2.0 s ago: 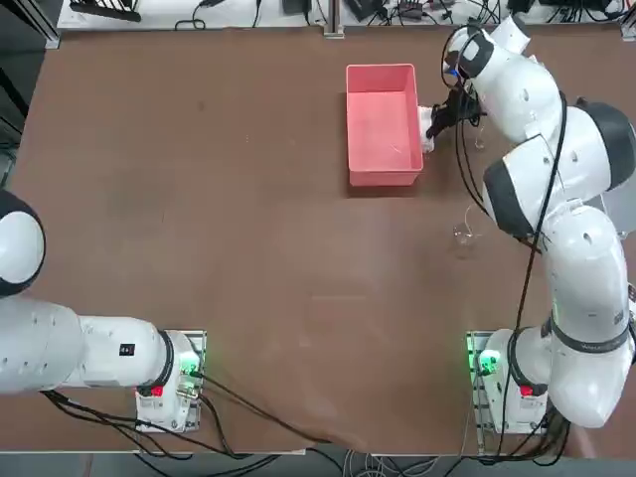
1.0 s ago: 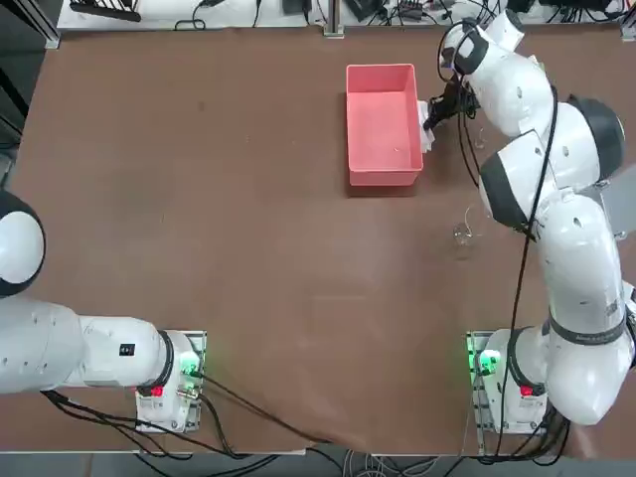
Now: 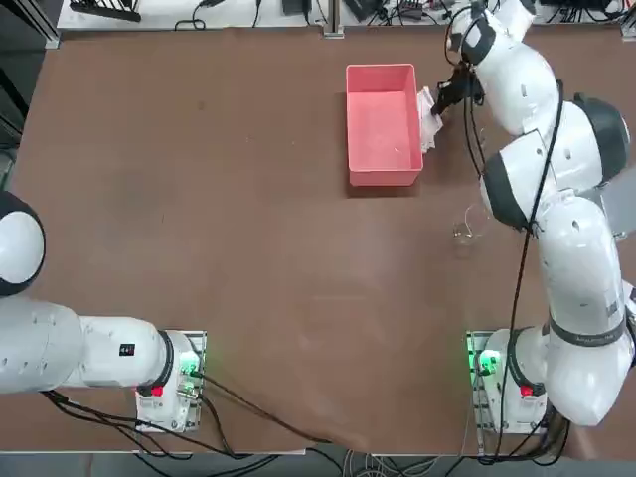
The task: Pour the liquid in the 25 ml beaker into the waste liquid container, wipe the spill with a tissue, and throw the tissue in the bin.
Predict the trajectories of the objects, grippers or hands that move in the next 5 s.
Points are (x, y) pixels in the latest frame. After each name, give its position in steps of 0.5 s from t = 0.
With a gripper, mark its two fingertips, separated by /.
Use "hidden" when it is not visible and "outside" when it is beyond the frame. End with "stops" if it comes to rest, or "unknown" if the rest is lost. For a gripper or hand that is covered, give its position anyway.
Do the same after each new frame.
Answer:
white tissue: (428, 119) (451, 103) (474, 87) (498, 78) (542, 87) (570, 89) hidden hidden hidden hidden hidden
right gripper: (436, 114)/(433, 111) (457, 97)/(454, 94) (478, 80)/(475, 77) (505, 68)/(502, 65) (558, 72)/(555, 69) (603, 95)/(600, 92) (617, 131)/(614, 128) (612, 159)/(609, 156) (605, 180)/(602, 177) (599, 191)/(596, 188) (597, 198)/(592, 193)

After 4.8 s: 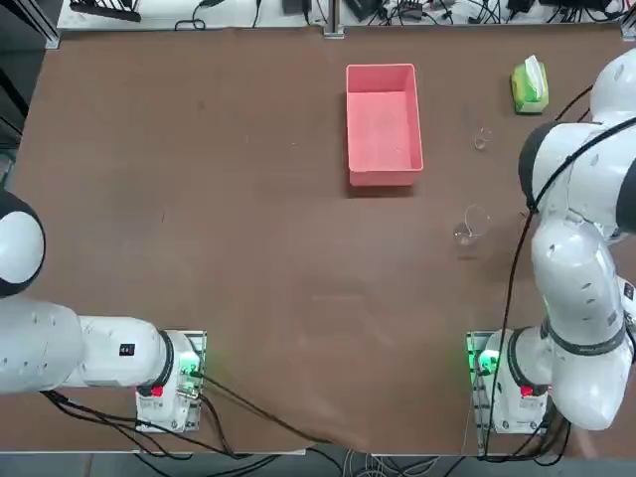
right gripper: (596, 197)/(593, 194) (598, 198)/(590, 193) (599, 200)/(588, 191) (595, 176)/(582, 167) (586, 126)/(574, 121) (576, 76)/(566, 74) outside outside outside outside outside

